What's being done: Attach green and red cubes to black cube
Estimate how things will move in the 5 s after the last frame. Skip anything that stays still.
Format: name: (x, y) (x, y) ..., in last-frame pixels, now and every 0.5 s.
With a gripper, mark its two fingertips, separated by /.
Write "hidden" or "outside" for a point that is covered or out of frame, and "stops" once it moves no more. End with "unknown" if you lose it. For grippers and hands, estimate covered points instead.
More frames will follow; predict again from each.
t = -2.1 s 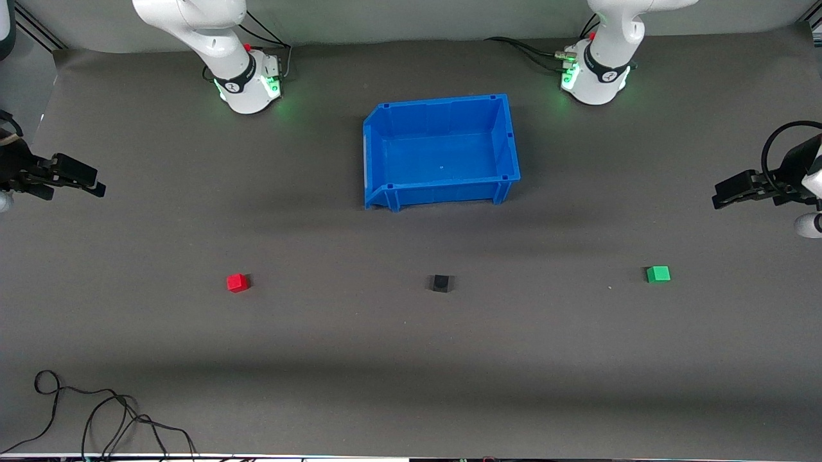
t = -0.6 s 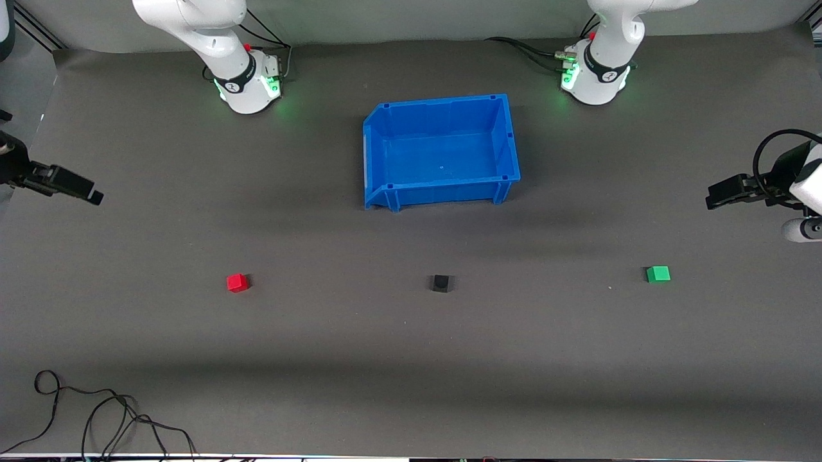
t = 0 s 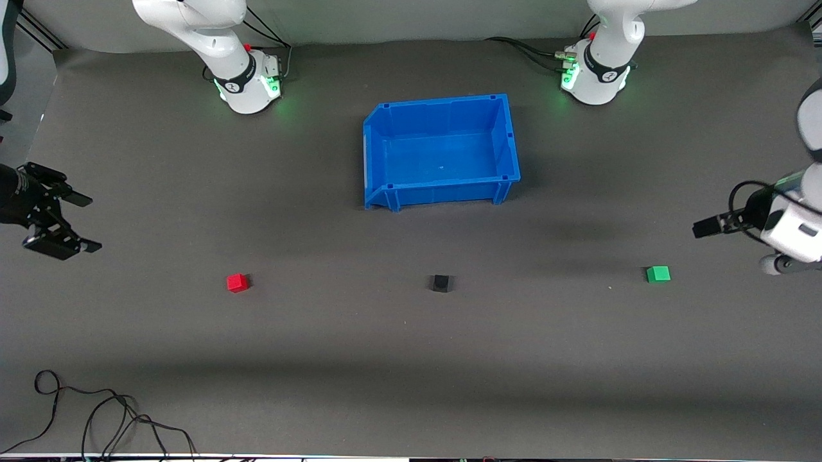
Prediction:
red cube: (238, 282) (238, 282) (238, 282) (238, 282) (238, 282) (238, 282) (238, 282) (238, 280) (260, 289) (282, 299) (316, 306)
green cube: (658, 273) (658, 273) (658, 273) (658, 273) (658, 273) (658, 273) (658, 275) (659, 280) (636, 283) (614, 285) (583, 288)
robot's left gripper: (697, 233)/(742, 224) (696, 249)/(725, 222) (678, 279)/(689, 245) (696, 294)/(689, 259) (674, 298)/(665, 263) (669, 298)/(661, 264) (664, 294)/(658, 267) (661, 288)/(658, 274) (660, 289)/(656, 274) (644, 290)/(642, 275) (584, 295)/(583, 280)
robot's right gripper: (89, 205)/(97, 247) (106, 223)/(93, 272) (139, 246)/(129, 293) (188, 270)/(183, 309) (216, 261)/(216, 295) (224, 263)/(224, 295) (229, 264)/(230, 295) (234, 270)/(235, 289) (231, 279)/(231, 293) (242, 294)/(242, 309) (318, 302)/(317, 318)

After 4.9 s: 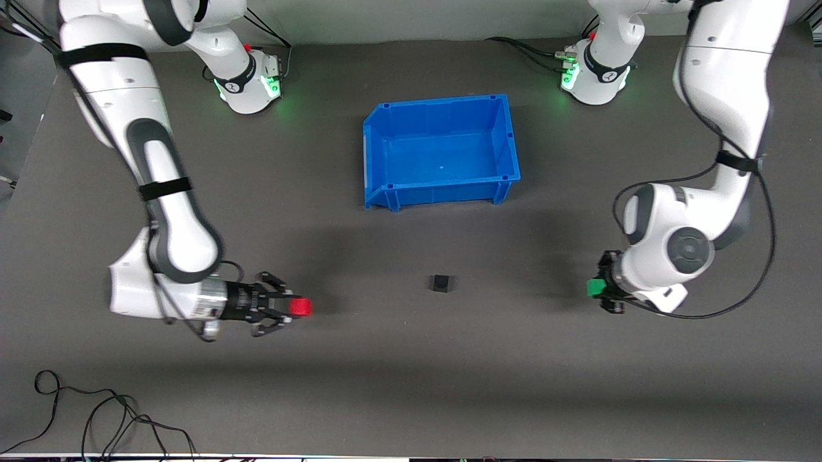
red cube: (299, 307) (371, 305) (392, 297) (412, 290) (422, 284) (426, 278) stops
green cube: (596, 287) (540, 289) (508, 287) (476, 285) (462, 283) (456, 281) stops
robot's left gripper: (598, 296)/(597, 281) (540, 298)/(539, 283) (497, 301)/(495, 287) (469, 294)/(469, 281) (464, 293)/(463, 279) (457, 291)/(456, 277) (456, 290)/(455, 276) (455, 298)/(454, 268) (486, 311)/(484, 275) (585, 309)/(593, 268) (676, 276)/(711, 251)
robot's right gripper: (298, 300)/(297, 316) (371, 299)/(370, 314) (405, 289)/(403, 304) (416, 283)/(414, 297) (423, 276)/(421, 290) (424, 274)/(422, 288) (424, 274)/(423, 288) (425, 272)/(423, 289) (416, 273)/(413, 307) (349, 282)/(350, 319) (258, 265)/(271, 301)

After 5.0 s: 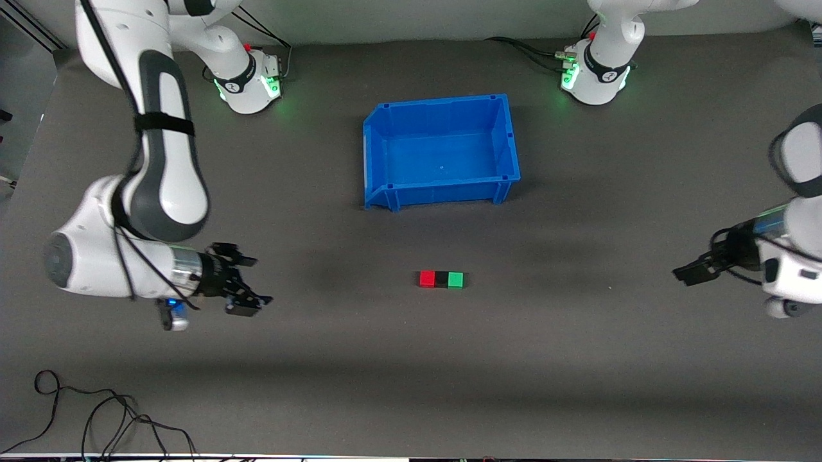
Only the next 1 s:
robot's left gripper: (679, 274)/(715, 251) (700, 264)/(745, 247) (721, 240)/(776, 234)
robot's right gripper: (253, 264)/(267, 299) (135, 232)/(167, 255) (67, 211)/(110, 218)

